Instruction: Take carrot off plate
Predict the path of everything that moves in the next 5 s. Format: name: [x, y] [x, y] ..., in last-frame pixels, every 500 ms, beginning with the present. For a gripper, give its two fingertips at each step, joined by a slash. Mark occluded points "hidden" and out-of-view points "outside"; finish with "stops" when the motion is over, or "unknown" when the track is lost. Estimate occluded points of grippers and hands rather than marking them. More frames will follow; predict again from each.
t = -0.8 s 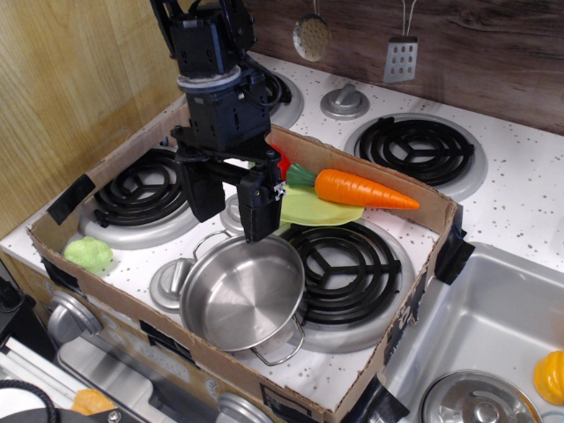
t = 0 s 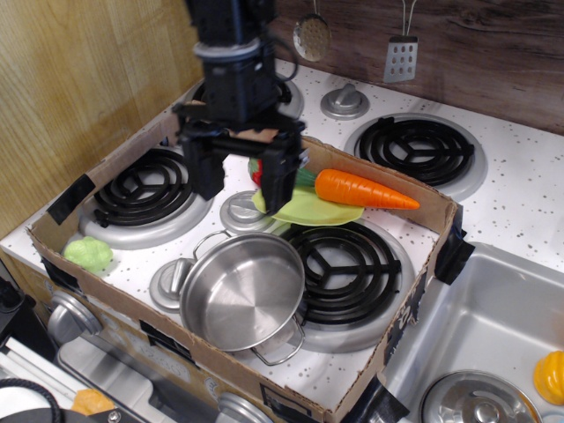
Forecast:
orange toy carrot: [352, 189] [352, 189] [352, 189] [352, 188] [352, 188] [353, 188] [348, 189] [341, 191] [334, 192] [355, 201] [365, 219]
light green plate: [308, 204] [308, 204] [308, 204] [309, 204] [309, 204] [309, 205] [313, 208] [317, 212] stops
black robot gripper: [208, 196]/[275, 210] [232, 180]/[307, 175] [251, 189]/[311, 166] [266, 193]/[306, 159] [286, 200]/[320, 163] [305, 206]/[335, 168] [308, 207]/[334, 171] [306, 208]/[329, 175] [304, 208]/[324, 178] [330, 220]/[345, 189] [347, 244]/[354, 208]

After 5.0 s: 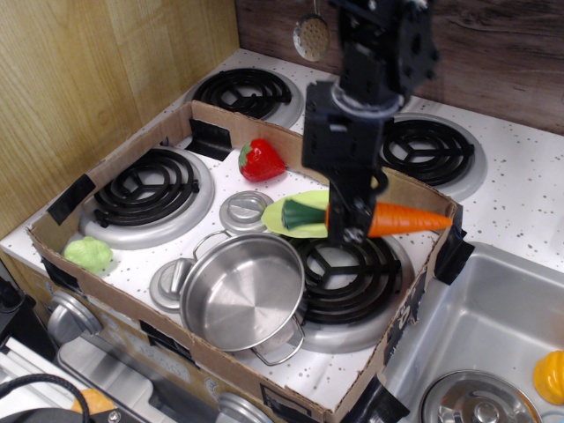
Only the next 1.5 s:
orange toy carrot: [365, 219] [362, 232] [359, 246] [356, 259]
black robot gripper: [347, 244]/[354, 208] [349, 244]/[367, 240] [352, 244]/[380, 272] [354, 244]/[393, 304]

